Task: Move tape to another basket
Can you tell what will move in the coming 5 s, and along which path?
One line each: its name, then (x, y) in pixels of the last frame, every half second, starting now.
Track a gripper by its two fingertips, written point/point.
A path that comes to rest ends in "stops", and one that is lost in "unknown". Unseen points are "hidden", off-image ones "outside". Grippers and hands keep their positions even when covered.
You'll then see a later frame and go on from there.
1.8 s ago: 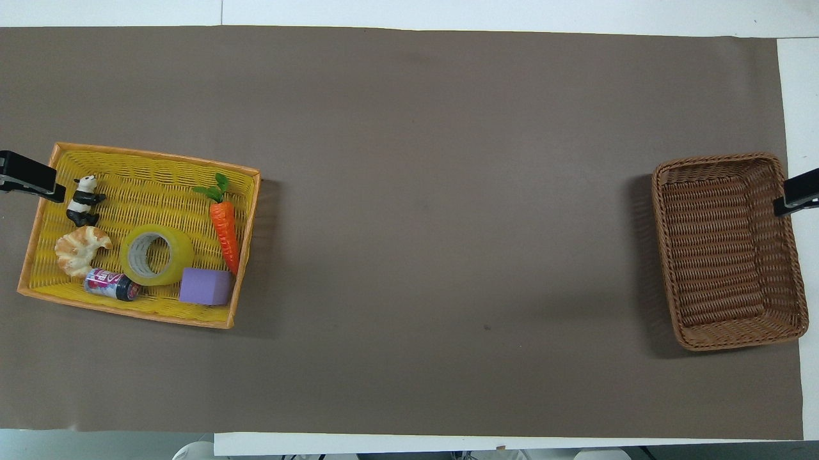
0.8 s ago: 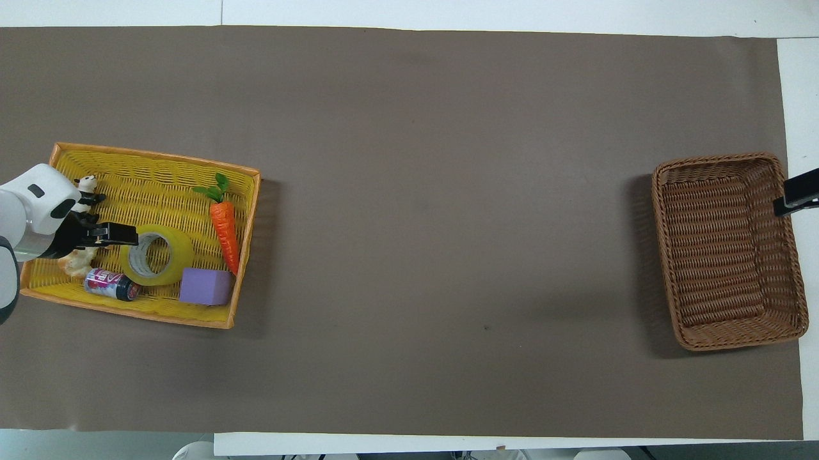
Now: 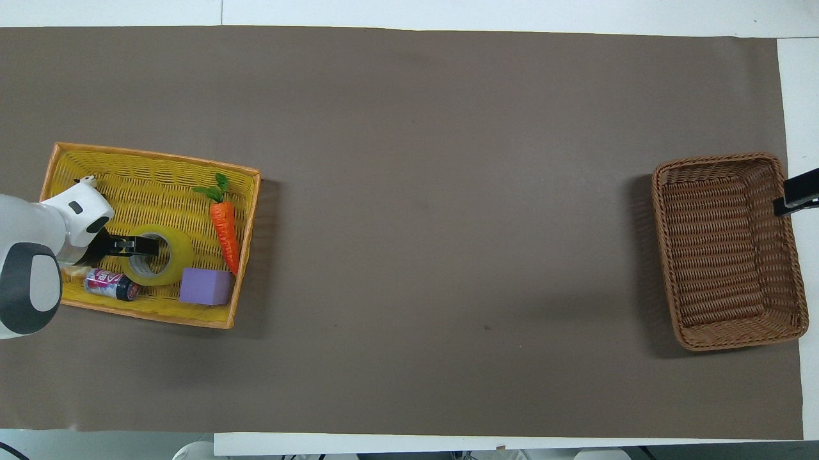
yellow tape roll: (156, 254) (156, 251) (170, 214) (236, 176) (312, 178) (341, 182) (363, 188) (370, 186) (369, 183) stops
robot's left gripper: (151, 248)/(107, 249) (146, 250)/(129, 250) (127, 218)/(116, 219) (227, 186)/(216, 189) (307, 184)/(295, 187) (324, 191)/(312, 195) (341, 197)/(329, 200) (352, 194)/(340, 198) (350, 192)/(338, 195) stops
robot's right gripper: outside/(780, 208) outside/(780, 208) outside/(780, 208) outside/(780, 208) outside/(778, 211) (739, 189)/(697, 186) (538, 170)/(503, 155) (450, 157)/(419, 135) (420, 163)/(393, 140) (413, 175)/(386, 155) (402, 181)/(375, 161)

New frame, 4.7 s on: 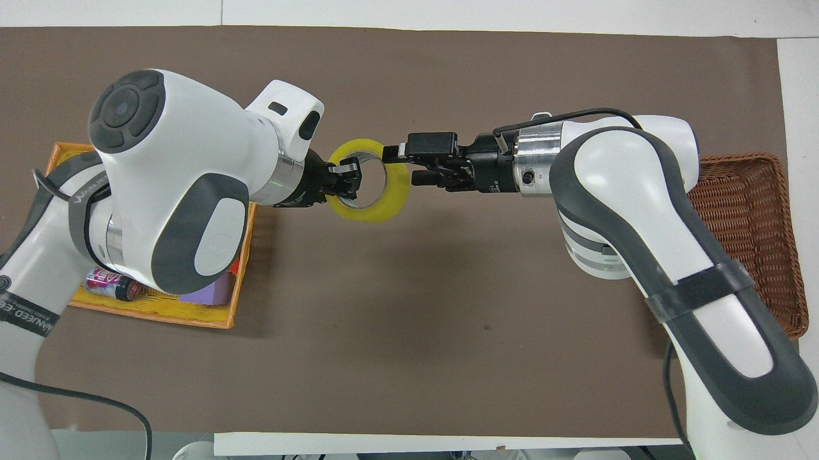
yellow tape roll: (367, 180) (365, 179) (363, 178) (363, 178) (363, 177) (370, 174) (450, 173) (630, 192) (723, 242) (719, 257) (719, 256)
robot's left gripper: (349, 190)/(337, 195) (347, 189)/(335, 193) (346, 189)/(334, 193) (345, 189)/(334, 193) (354, 174)/(318, 188) (239, 130)/(187, 156) (102, 133)/(42, 146) (49, 144)/outside (32, 146)/outside (38, 151)/outside (39, 169)/outside
robot's right gripper: (412, 176)/(386, 156) (400, 180)/(373, 162) (396, 178)/(373, 163) (391, 176)/(374, 165) (392, 177)/(375, 166) (395, 176)/(380, 164) (463, 168)/(450, 158) (670, 190)/(664, 183) (759, 248)/(753, 246) (731, 248)/(725, 249) (763, 244)/(746, 248)

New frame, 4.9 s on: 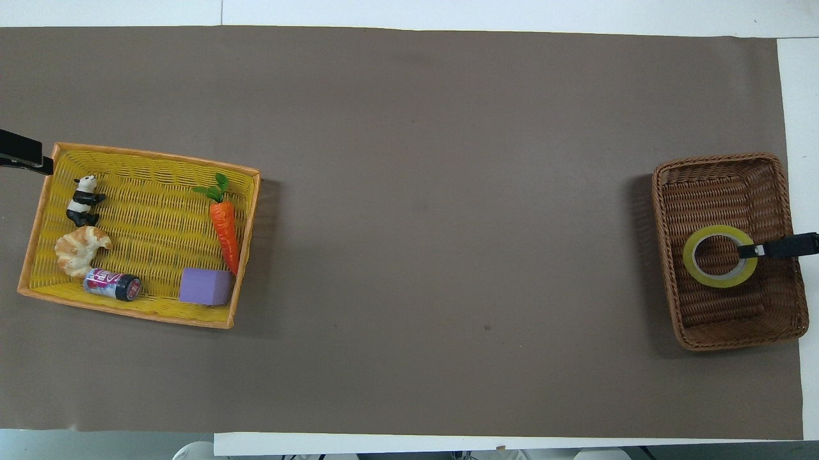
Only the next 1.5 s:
robot's left gripper: (42, 166)/outside (44, 181)/outside (50, 186)/outside (50, 186)/outside
robot's right gripper: (751, 248)/(737, 251) (800, 198)/(764, 212) outside/(775, 201) outside/(771, 197)

